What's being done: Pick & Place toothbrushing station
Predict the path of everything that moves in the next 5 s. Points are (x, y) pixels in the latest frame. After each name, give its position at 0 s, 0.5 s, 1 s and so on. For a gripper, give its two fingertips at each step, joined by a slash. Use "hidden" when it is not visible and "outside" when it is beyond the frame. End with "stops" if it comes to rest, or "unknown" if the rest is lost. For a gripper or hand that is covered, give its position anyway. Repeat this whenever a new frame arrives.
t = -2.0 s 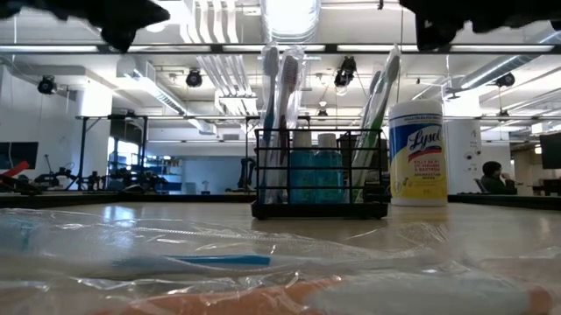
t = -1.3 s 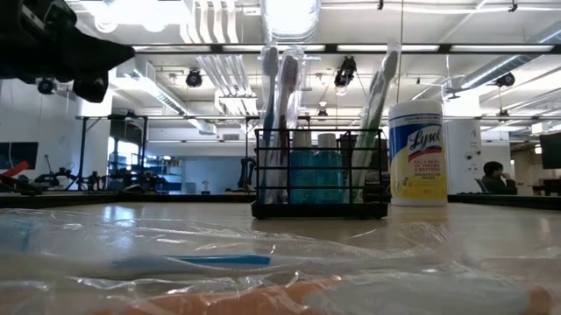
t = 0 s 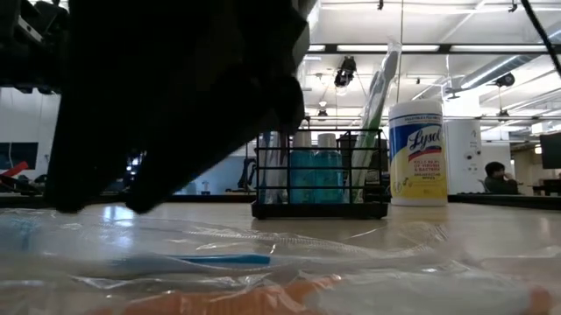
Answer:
wrapped blue and white toothbrush: (210, 251) (230, 249) (226, 222) hidden hidden (351, 3) (307, 3) hidden hidden hidden hidden
robot's left gripper: (128, 74)/(127, 73) (127, 74)/(125, 72) (127, 74)/(125, 72) (127, 74)/(126, 72) (128, 71)/(127, 70) (131, 29)/(129, 27) (162, 13)/outside outside outside outside outside
robot's right gripper: (63, 188)/(131, 197) (137, 276)/(176, 261) (145, 203)/(145, 203) outside outside outside outside outside outside outside outside

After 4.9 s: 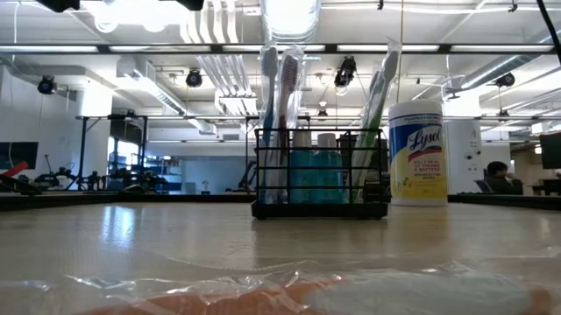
wrapped blue and white toothbrush: hidden hidden hidden (227, 7) hidden (339, 5) (347, 25) (348, 59) (345, 79) (344, 91) (342, 104)
robot's left gripper: outside outside outside outside outside outside (133, 4)/outside (131, 4)/outside (131, 2)/outside (131, 3)/outside (130, 10)/outside
robot's right gripper: outside outside outside outside outside outside outside (345, 39)/(344, 40) (337, 55)/(336, 55) (334, 69)/(333, 70) (332, 82)/(332, 82)

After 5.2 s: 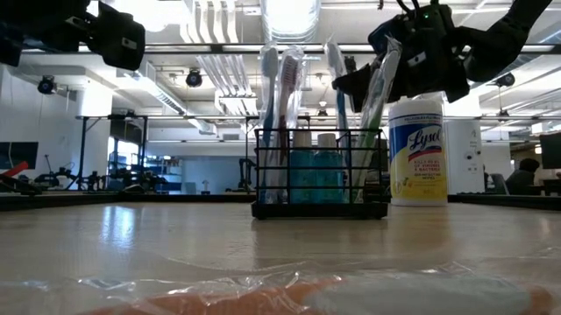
wrapped blue and white toothbrush: (342, 108) (347, 121) (349, 128) stops
robot's left gripper: (129, 14)/outside (127, 13)/outside (126, 14)/outside (123, 27)/(82, 10) (125, 20)/(85, 2) (127, 21)/(126, 20) (109, 10)/(108, 9) (110, 26)/(110, 26) (113, 32)/(111, 31) (106, 20)/(104, 18) (107, 27)/(104, 25)
robot's right gripper: (333, 82)/(331, 84) (338, 64)/(328, 74) (339, 20)/(333, 32) (329, 55)/(329, 55) outside outside outside outside outside outside/(386, 2) (551, 231)/(433, 211)

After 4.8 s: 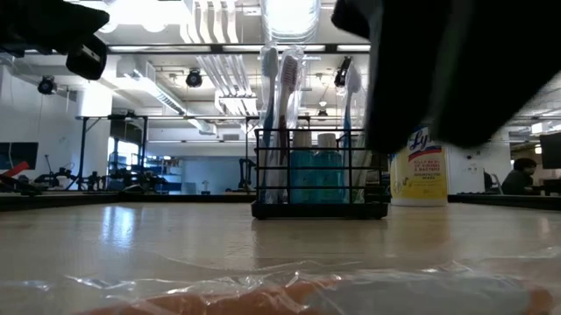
wrapped orange and white toothbrush: (285, 296) (285, 296) (254, 268) (237, 166) hidden (215, 9) (209, 12) (197, 11) (198, 12) (200, 9) (199, 6)
robot's left gripper: (106, 26)/(106, 26) (107, 30)/(105, 28) (107, 30)/(104, 27) (107, 37)/(104, 34) (103, 46)/(99, 43) (109, 29)/(104, 25) (140, 32)/(120, 10) outside outside outside outside
robot's right gripper: (444, 134)/(381, 147) (521, 262)/(428, 231) outside (391, 197)/(390, 195) outside (223, 14)/(223, 15) (212, 28)/(213, 29) (199, 15)/(200, 15) (204, 26)/(205, 27) (206, 9)/(207, 9) (206, 8)/(207, 9)

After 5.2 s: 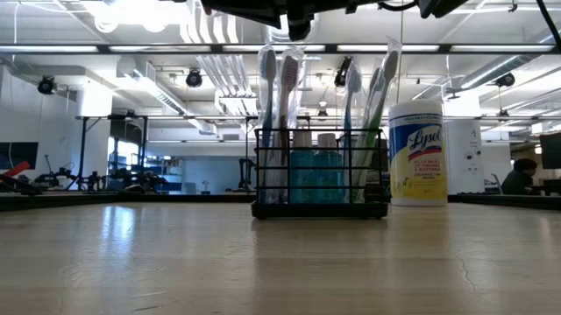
wrapped orange and white toothbrush: (200, 5) hidden hidden (367, 39) (364, 48) (362, 54) (366, 51) (366, 41) (367, 36) stops
robot's left gripper: outside outside outside outside (363, 20)/(364, 19) (361, 33)/(363, 32) (366, 25)/(368, 24) outside outside (361, 1)/outside outside
robot's right gripper: (206, 7)/(207, 8) outside outside outside outside outside outside outside outside outside outside

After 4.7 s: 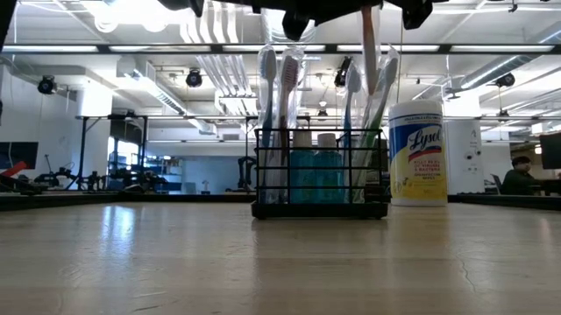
wrapped orange and white toothbrush: (369, 33) (369, 33) (366, 31) (366, 30) (356, 36) (345, 42) (339, 41) (350, 45) (354, 82) (355, 107) (353, 124)
robot's left gripper: outside outside outside outside outside (110, 24)/(109, 24) (105, 63)/(103, 62) (101, 62)/(100, 61) (97, 61)/(95, 60) stops
robot's right gripper: outside outside outside outside outside outside (332, 3)/(332, 4) outside (348, 43)/(349, 43) (351, 74)/(352, 74) (347, 100)/(348, 100)

